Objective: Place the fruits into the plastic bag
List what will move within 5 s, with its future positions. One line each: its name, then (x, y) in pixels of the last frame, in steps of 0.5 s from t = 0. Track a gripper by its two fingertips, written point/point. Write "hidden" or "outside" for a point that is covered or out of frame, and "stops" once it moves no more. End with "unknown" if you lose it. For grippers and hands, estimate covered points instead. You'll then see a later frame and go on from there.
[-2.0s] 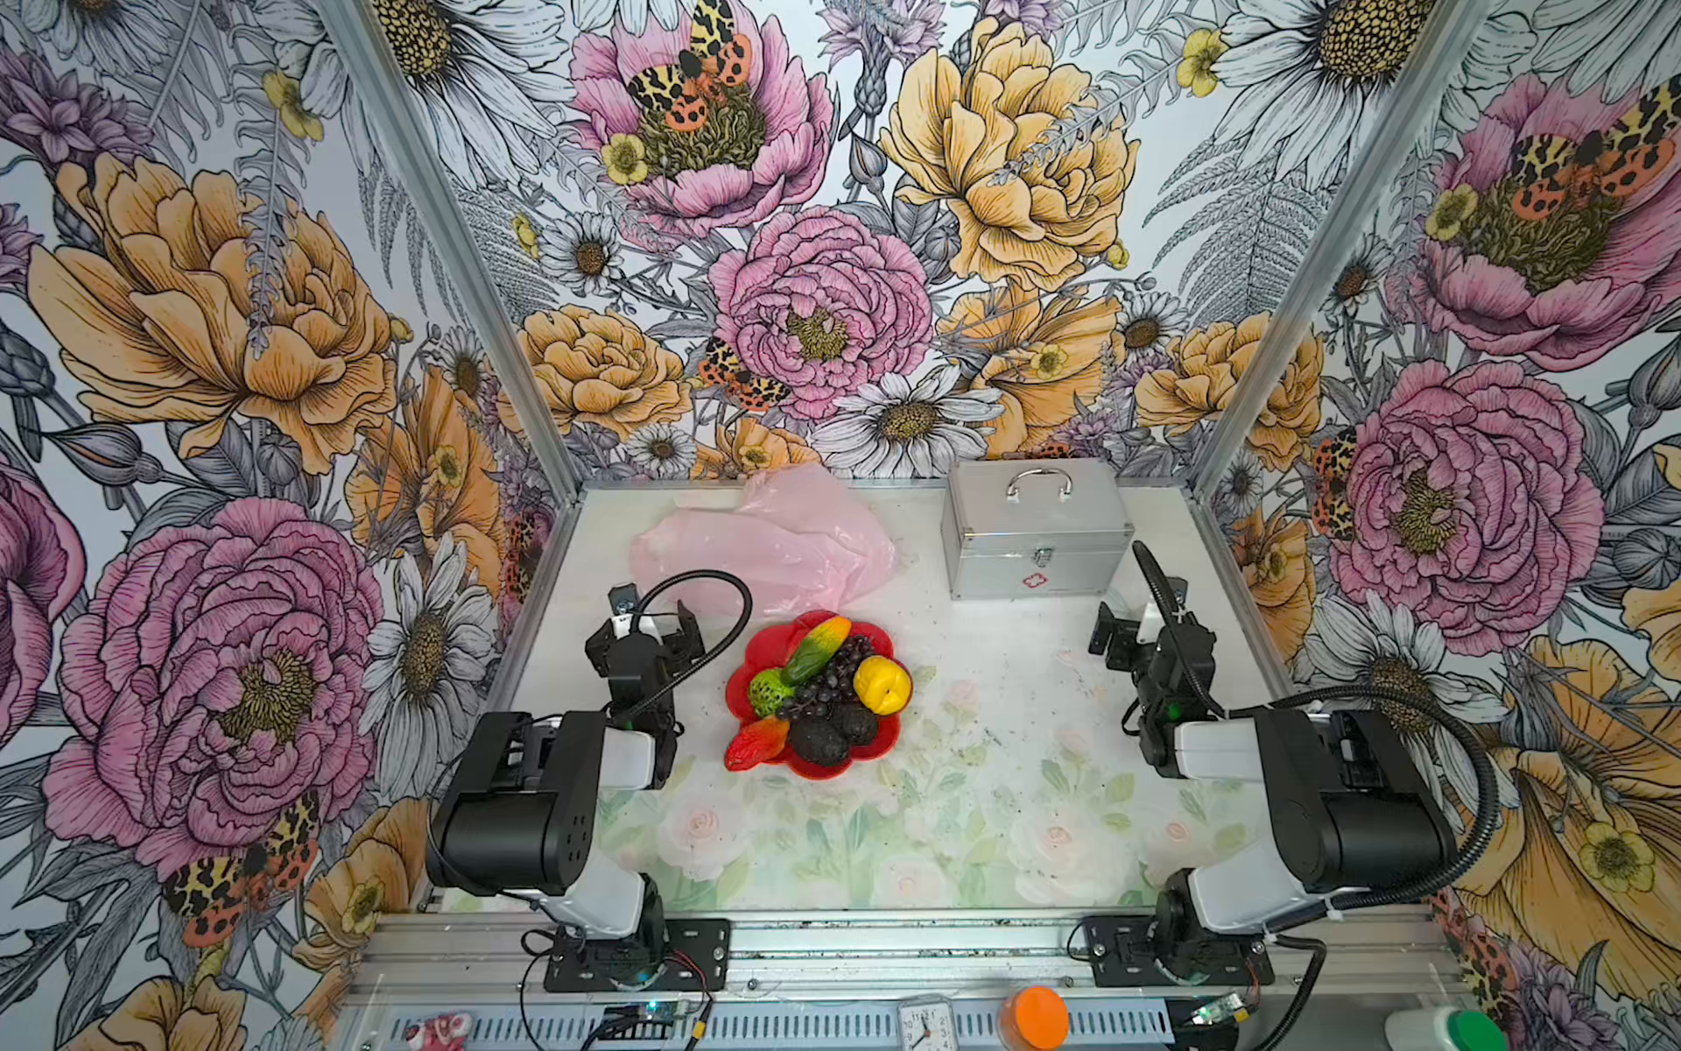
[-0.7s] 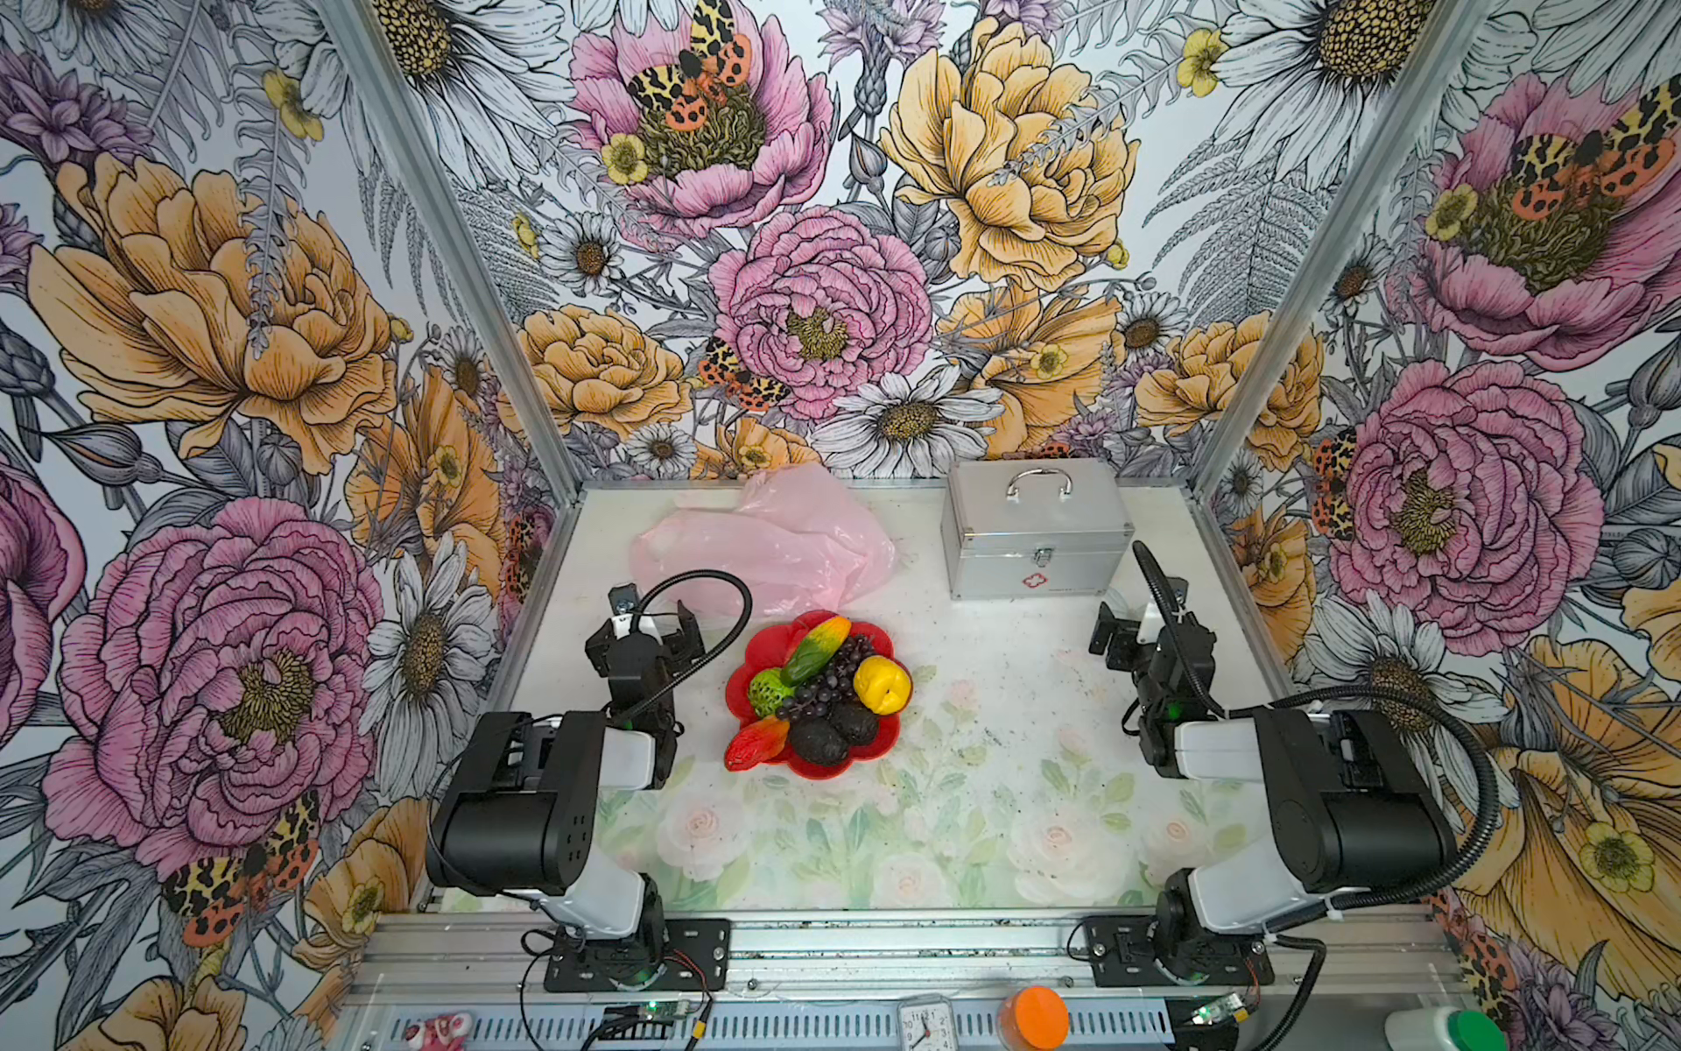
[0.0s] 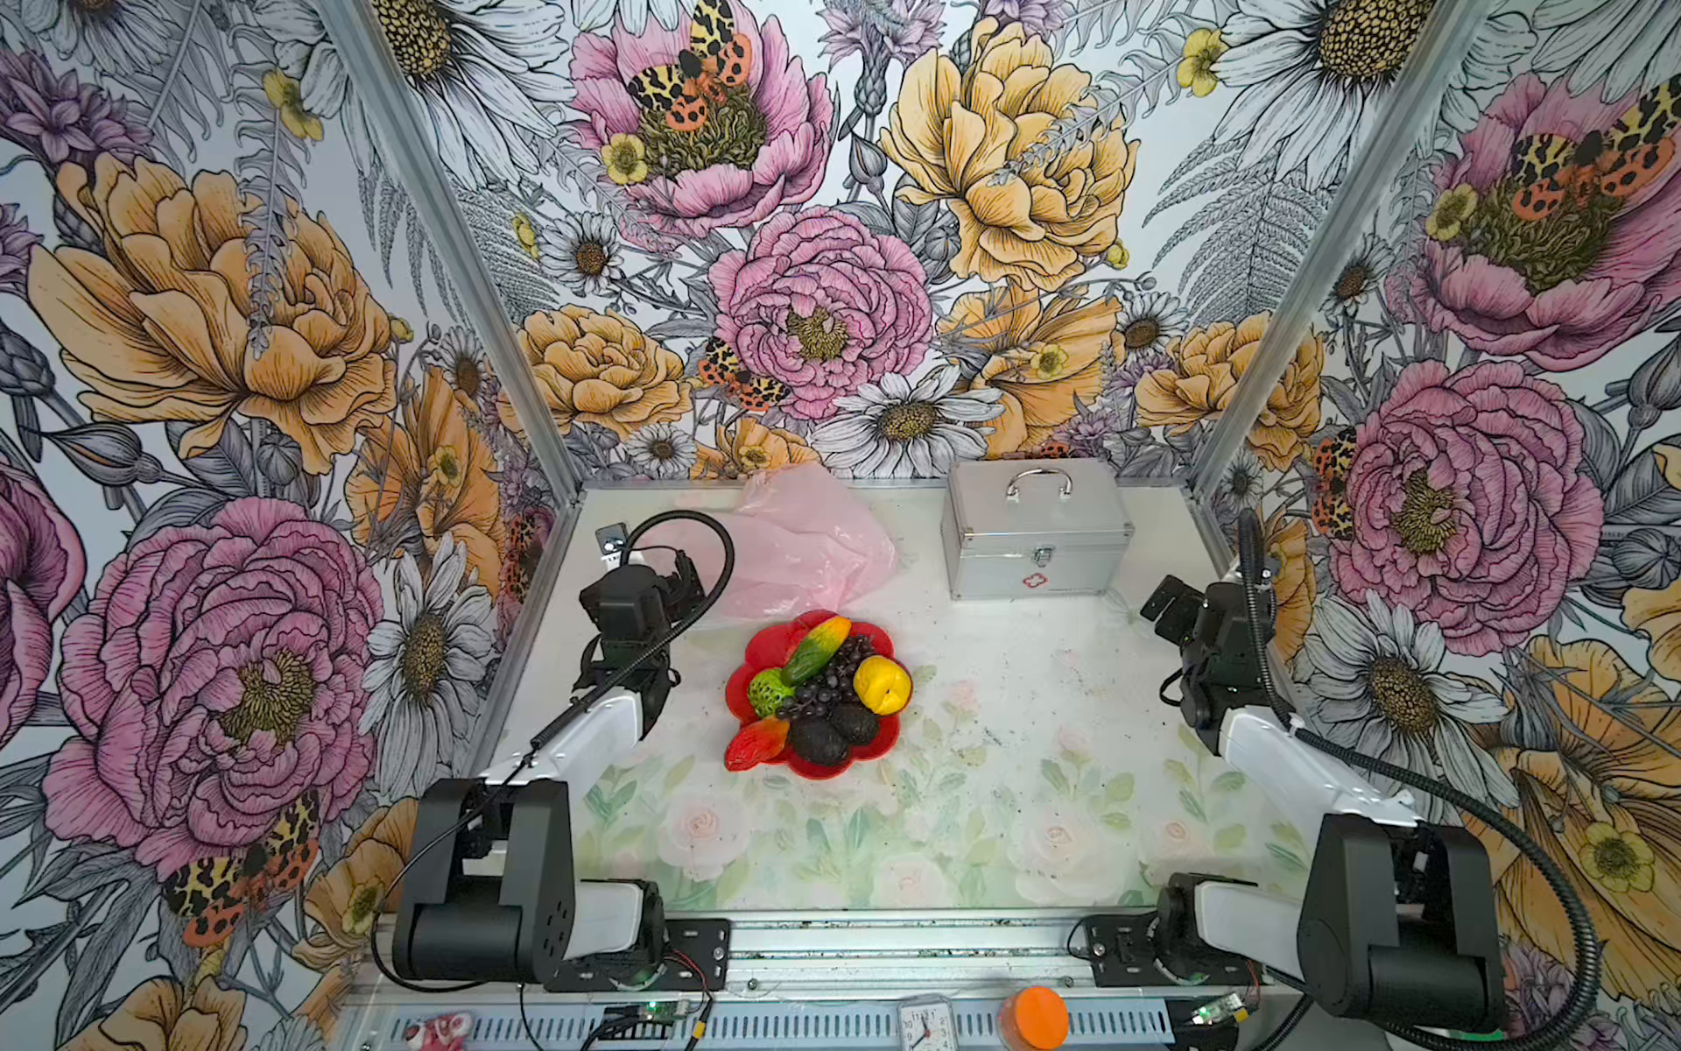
pink plastic bag: (772, 547) (772, 547) (772, 547) (772, 547) (772, 547) (772, 547) (772, 547) (773, 545) (777, 540) (801, 448) (856, 431)
robot's left gripper: (614, 577)/(681, 557) (612, 623)/(666, 582) (656, 631)/(700, 587) (686, 635)/(721, 587) (700, 640)/(719, 588) (699, 641)/(709, 587) (703, 609)/(708, 571) (707, 600)/(708, 590) (709, 583)/(709, 581) (763, 410)/(764, 410) (863, 404)/(864, 403)
robot's right gripper: (1167, 580)/(1232, 615) (1162, 589)/(1213, 637) (1099, 563)/(1131, 607) (1049, 572)/(1081, 610) (1050, 571)/(1083, 609) (1050, 567)/(1084, 603) (1046, 563)/(1080, 600) (1045, 564)/(1080, 600) (1038, 566)/(1073, 603) (1043, 536)/(1077, 571) (1078, 468)/(1108, 504)

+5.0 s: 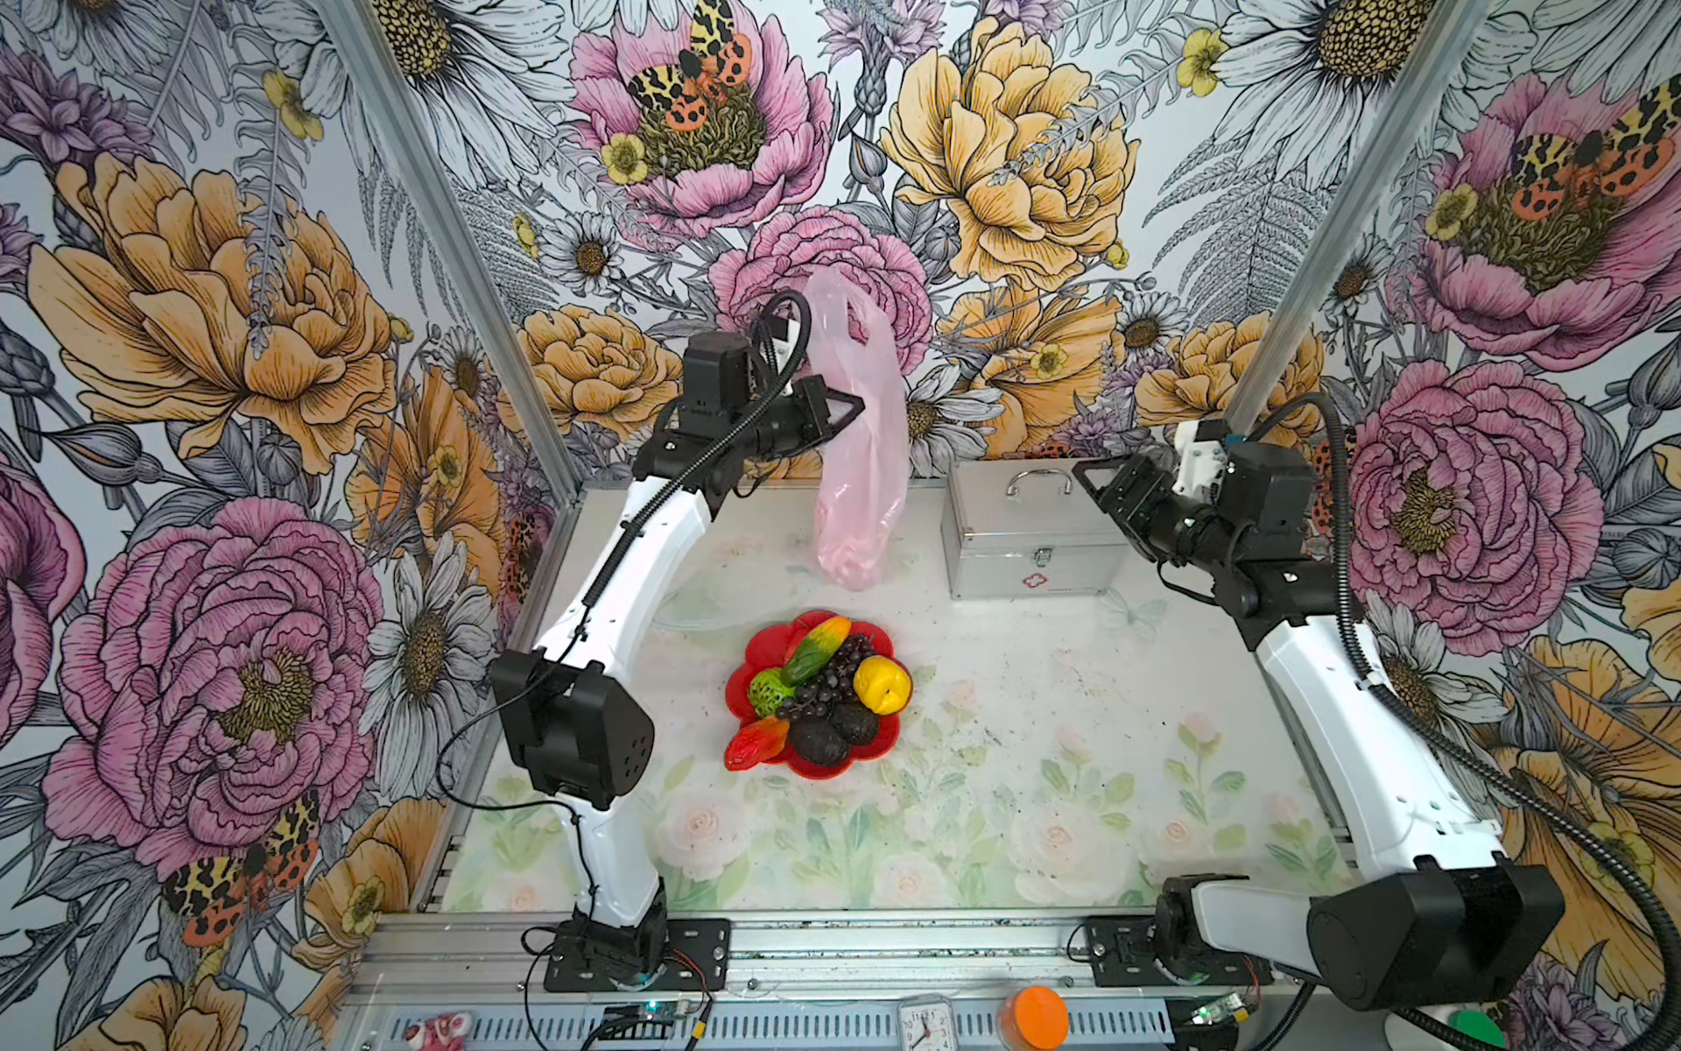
pink plastic bag: (856, 431) (980, 491) (982, 552) (977, 539) (969, 562) (990, 552) (988, 559) (1037, 538) (1055, 605) (1052, 626) (1048, 628)
robot's left gripper: (863, 404)/(864, 403) (943, 445)/(945, 445) (958, 473)/(959, 473) (967, 481)/(968, 481) (970, 470)/(972, 470) (971, 454)/(972, 454) (933, 450)/(935, 450) (904, 469)/(935, 464) (817, 553)/(849, 511) (830, 648)/(854, 590) (890, 602)/(914, 554)
robot's right gripper: (1078, 467)/(1108, 504) (1143, 415)/(1168, 454) (1128, 468)/(1156, 519) (1113, 500)/(1140, 555) (1084, 530)/(1118, 572) (1058, 538)/(1082, 570) (1087, 536)/(1088, 536) (1177, 507)/(1178, 508) (1174, 566)/(1175, 566) (1134, 614)/(1135, 614) (1134, 618)/(1135, 619)

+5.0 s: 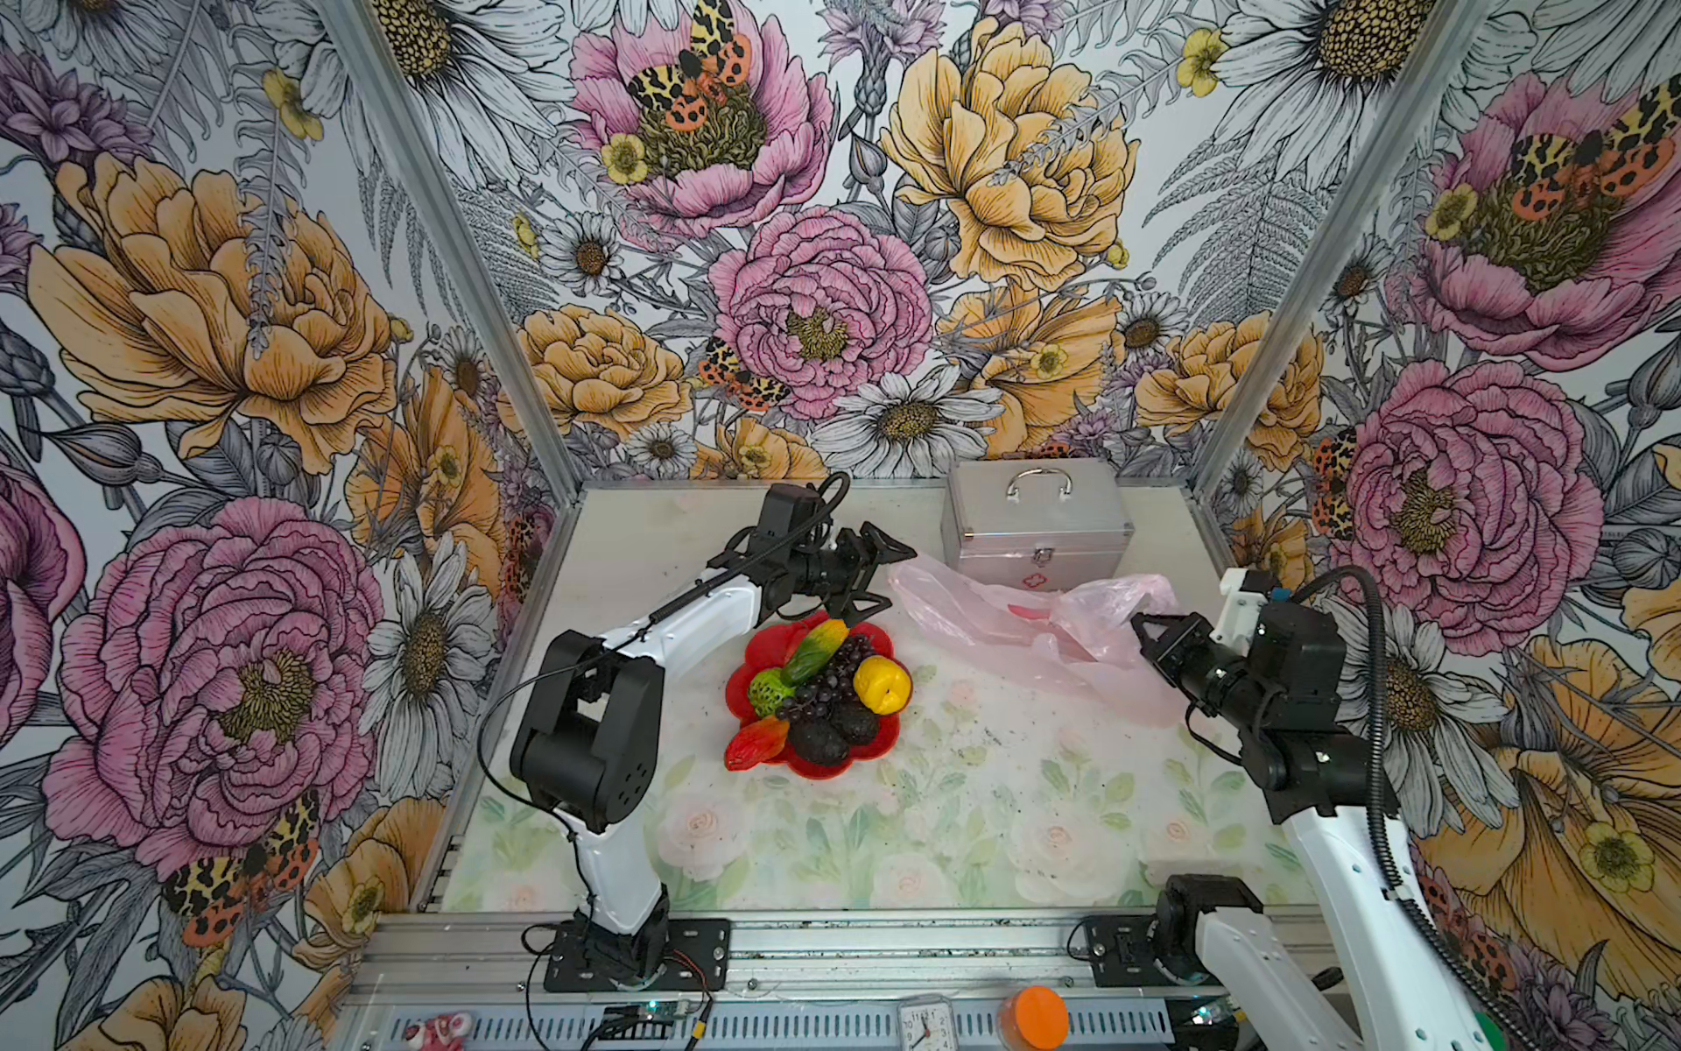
pink plastic bag: (1048, 628) (1048, 628) (1044, 625) (1039, 625) (1031, 623) (1024, 625) (1024, 633) (1048, 607) (914, 491) (816, 471) (823, 381)
robot's left gripper: (894, 601)/(917, 555) (929, 587)/(930, 586) (935, 552)/(936, 551) (938, 534)/(939, 533) (942, 533)/(943, 532) (939, 537)/(941, 536) (950, 541)/(951, 540) (932, 549)/(932, 549) (770, 434)/(772, 433) (655, 449)/(657, 449) (691, 457)/(692, 456)
robot's right gripper: (1134, 618)/(1135, 619) (1133, 618)/(1134, 619) (1132, 651)/(1173, 672) (1122, 659)/(1175, 667) (1061, 633)/(1109, 622) (1036, 659)/(1086, 615) (1012, 652)/(1046, 611) (1116, 562)/(1117, 561) (1069, 428)/(1071, 428) (945, 360)/(946, 360) (913, 361)/(915, 361)

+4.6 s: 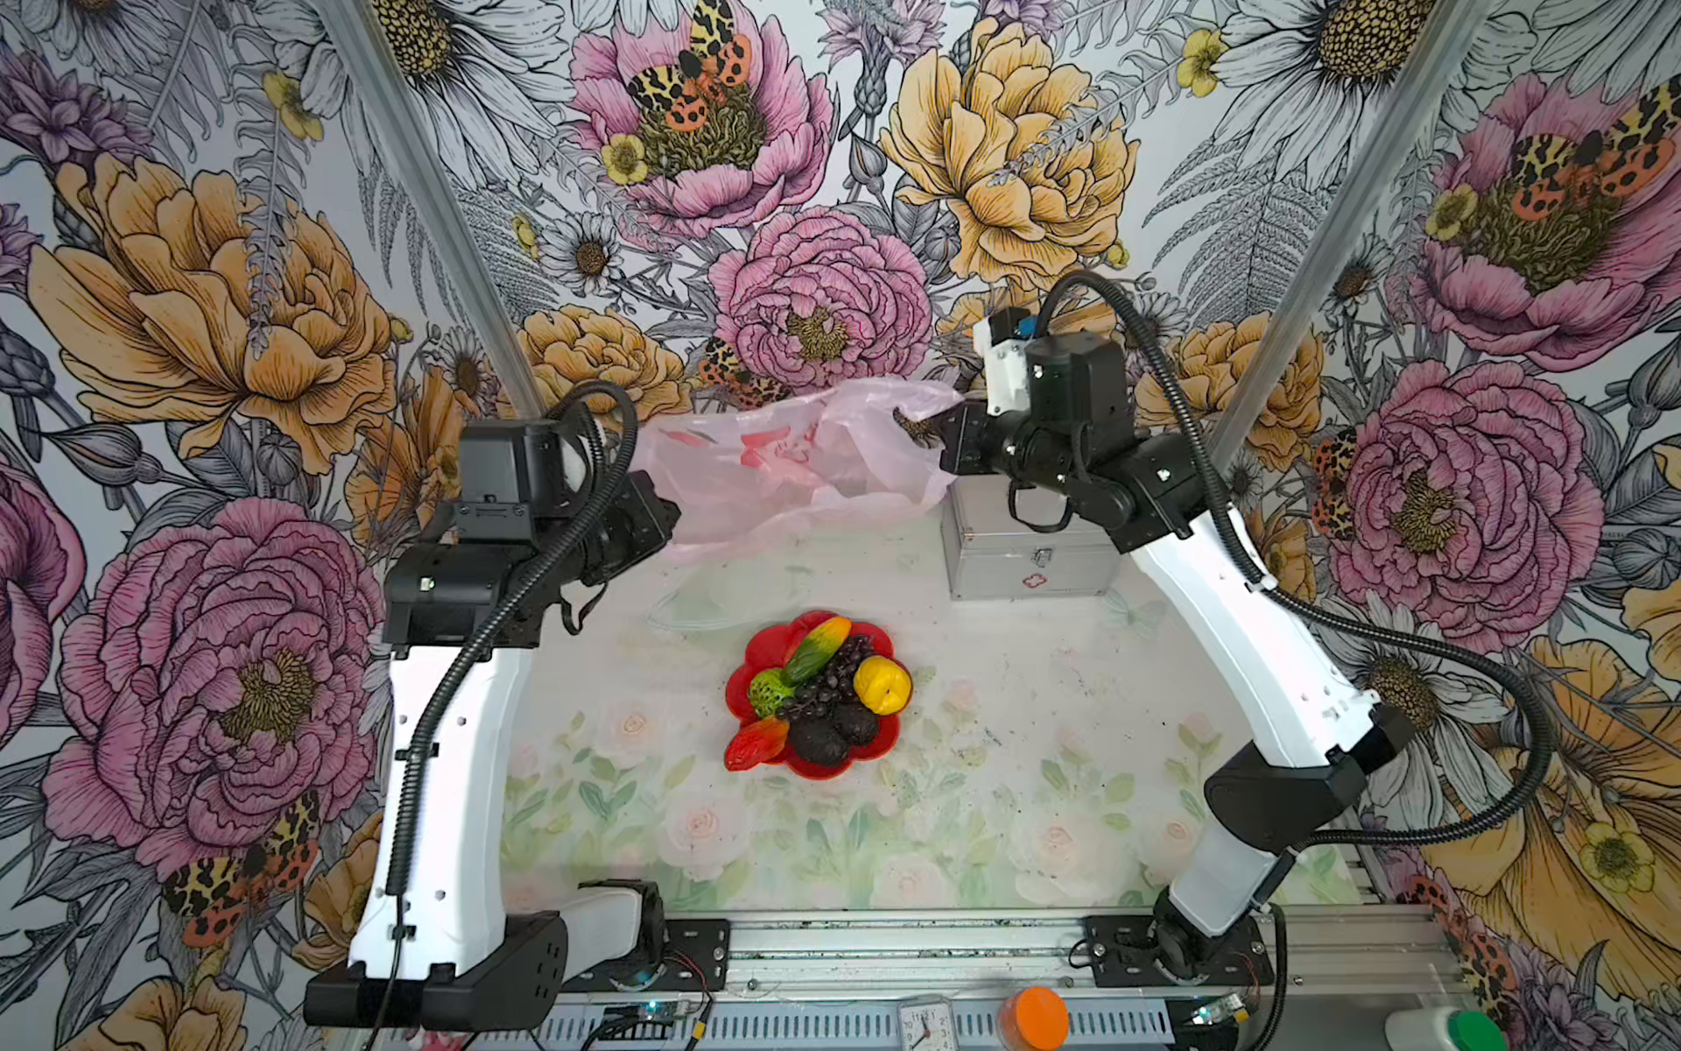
pink plastic bag: (791, 465) (835, 350) (843, 334) (814, 460) (791, 439) (746, 335) (800, 437) (774, 405) (723, 507) (728, 552) (733, 561)
robot's left gripper: (676, 511)/(677, 510) (700, 380)/(701, 379) (736, 429)/(739, 429) (709, 521)/(710, 520) (681, 339)/(683, 338) (677, 497)/(679, 497) (689, 417)/(690, 417) (641, 448)/(643, 448) (652, 616)/(653, 616) (661, 642)/(663, 641) (680, 632)/(681, 631)
robot's right gripper: (937, 419)/(939, 419) (909, 313)/(911, 314) (960, 337)/(961, 337) (903, 498)/(904, 498) (909, 269)/(910, 269) (900, 445)/(901, 445) (880, 350)/(880, 350) (911, 346)/(912, 346) (855, 514)/(856, 514) (834, 503)/(865, 509) (912, 506)/(952, 518)

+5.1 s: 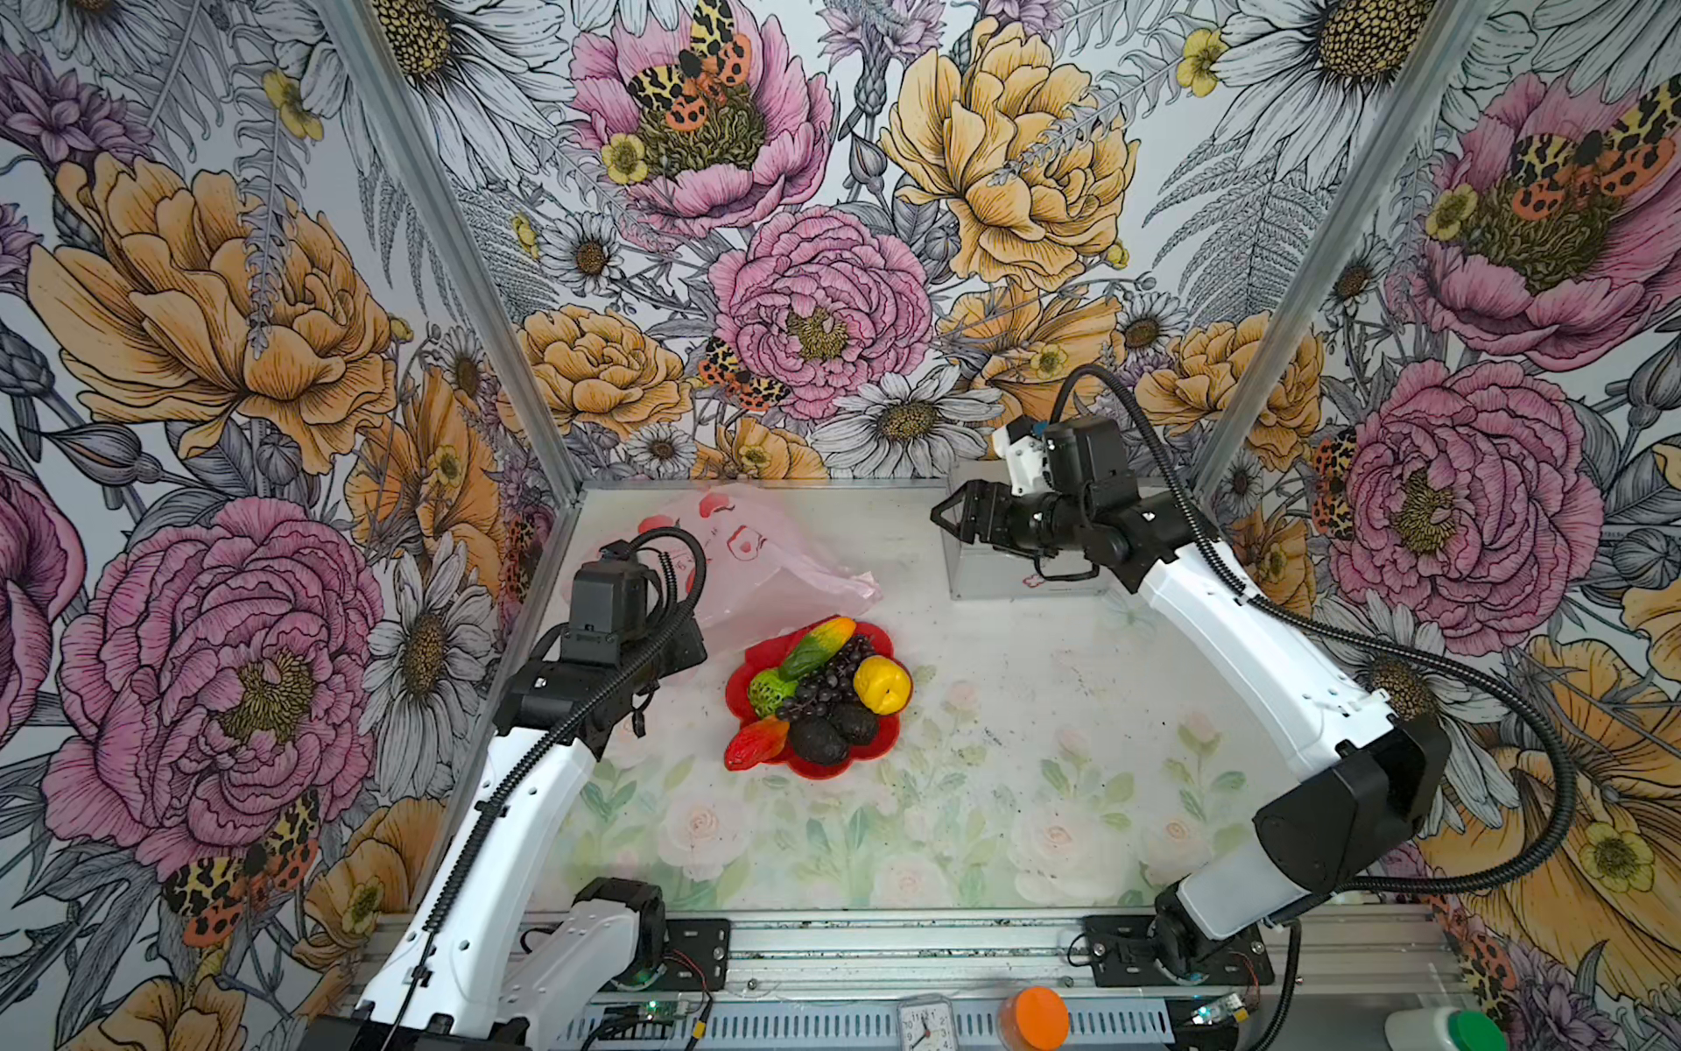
yellow apple: (883, 686) (883, 686) (883, 686) (883, 686) (883, 686) (883, 686) (883, 686) (878, 680) (870, 670) (862, 661) (859, 640)
robot's left gripper: (687, 628)/(688, 627) (713, 617)/(715, 616) stops
robot's right gripper: (931, 516)/(972, 528) (899, 656)/(957, 651) (872, 689)/(928, 676) (864, 690)/(919, 675) (861, 690)/(912, 674) (867, 689)/(905, 677) (867, 687)/(904, 676) (867, 684)/(902, 674) (865, 674)/(899, 667) (850, 660)/(883, 656) (852, 640)/(883, 640)

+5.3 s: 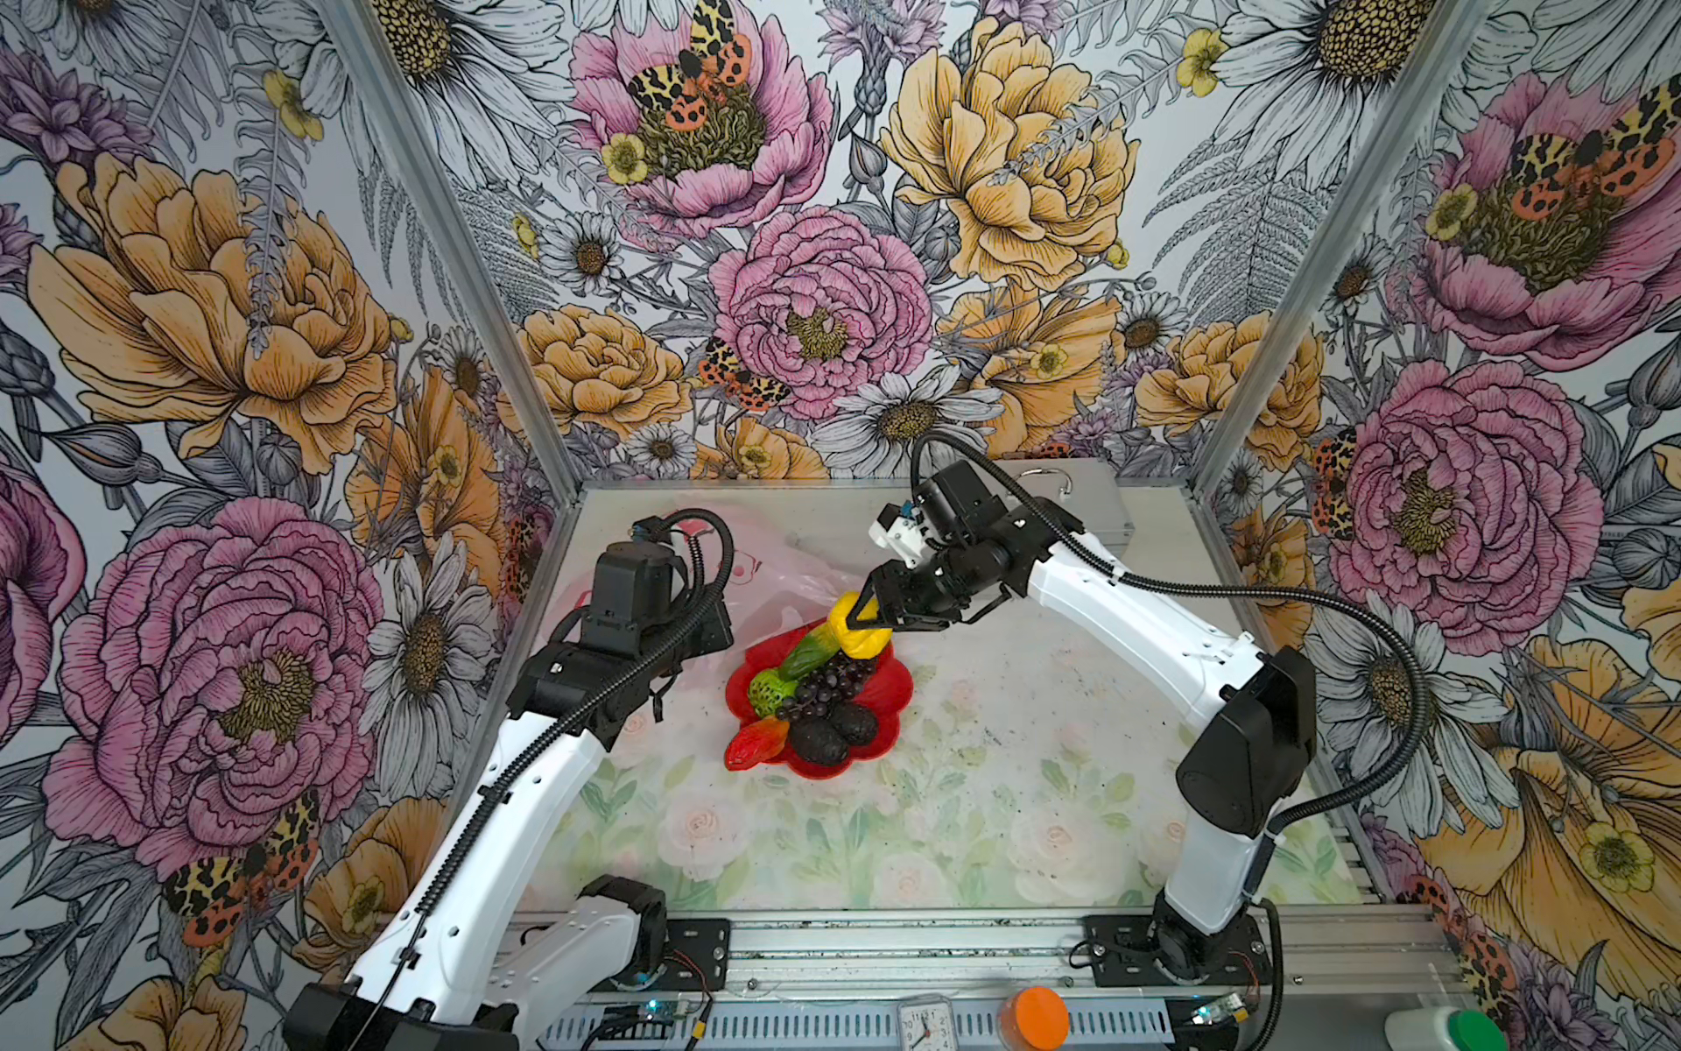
pink plastic bag: (728, 578) (751, 571) (765, 568) (767, 567) (767, 565) (762, 560) (756, 551) stops
yellow apple: (859, 625) (803, 581) (769, 575) (759, 598) (757, 569) (779, 572) (790, 559) (784, 555) (753, 575) stops
robot's left gripper: (720, 605)/(721, 604) (704, 562)/(706, 562) (706, 543)/(707, 543) (718, 539)/(720, 539) (732, 548)/(733, 548) (745, 570)/(746, 569) stops
robot's right gripper: (850, 625)/(880, 628) (793, 530)/(817, 537) (764, 574)/(788, 580) (753, 601)/(779, 608) (747, 562)/(774, 574) (772, 564)/(800, 578) (781, 551)/(807, 569) (777, 537)/(807, 559) (762, 522)/(805, 557) stops

